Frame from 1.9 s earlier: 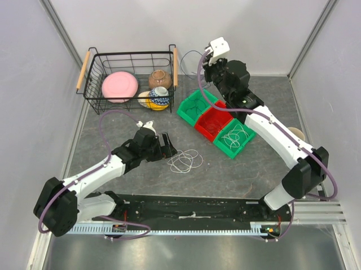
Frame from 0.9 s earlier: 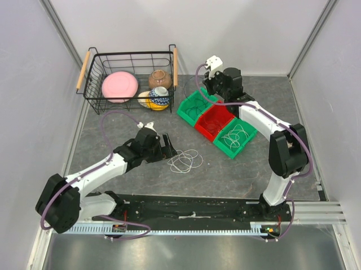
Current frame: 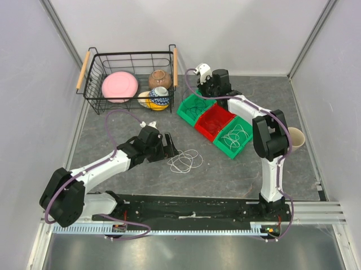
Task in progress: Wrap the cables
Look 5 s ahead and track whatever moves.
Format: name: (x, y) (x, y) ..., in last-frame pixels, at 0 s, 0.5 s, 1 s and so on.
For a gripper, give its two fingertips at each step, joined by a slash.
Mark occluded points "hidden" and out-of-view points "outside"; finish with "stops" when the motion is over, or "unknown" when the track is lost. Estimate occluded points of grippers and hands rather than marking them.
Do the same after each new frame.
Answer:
thin white cable: (185, 161) (185, 161) (185, 161) (185, 161) (185, 161) (185, 161) (185, 161) (185, 161) (185, 159) (189, 147) (194, 135)
robot's left gripper: (161, 157)/(178, 153) (162, 156)/(178, 152) (161, 157)/(178, 153) (161, 158)/(178, 153) (161, 158)/(178, 153) (161, 157)/(177, 153) (161, 157)/(177, 153) (161, 157)/(177, 153) (164, 160)/(179, 157) (180, 156)/(180, 156) (180, 131)/(180, 131)
robot's right gripper: (200, 90)/(200, 90) (197, 88)/(197, 88) (201, 100)/(201, 100) (205, 97)/(205, 97) (206, 96)/(206, 96) (204, 101)/(204, 101) (203, 100)/(204, 100) (200, 100)/(205, 94) (198, 94)/(212, 82) (213, 93)/(232, 84) (208, 108)/(224, 93)

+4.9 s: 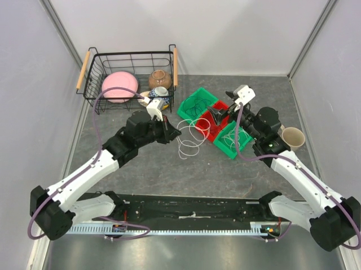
thin white cable: (192, 137) (206, 122) (222, 109) (238, 119) (238, 124) (238, 130) (238, 134) (237, 136) stops
robot's left gripper: (180, 132)/(180, 132) (184, 110)/(184, 110) (214, 95)/(214, 95) (238, 107)/(238, 107) (230, 111)/(230, 111) (235, 123)/(235, 123) (235, 128)/(235, 128) (234, 135)/(234, 135) (226, 125)/(243, 133) (188, 111)/(209, 115) (128, 130)/(147, 121)
robot's right gripper: (208, 106)/(225, 92) (222, 101)/(242, 92) (251, 96)/(273, 98) (267, 98)/(288, 106) (264, 98)/(285, 105) (264, 98)/(284, 105) (263, 98)/(284, 105) (263, 98)/(284, 106) (264, 98)/(285, 106) (250, 93)/(271, 100) (251, 99)/(271, 107)

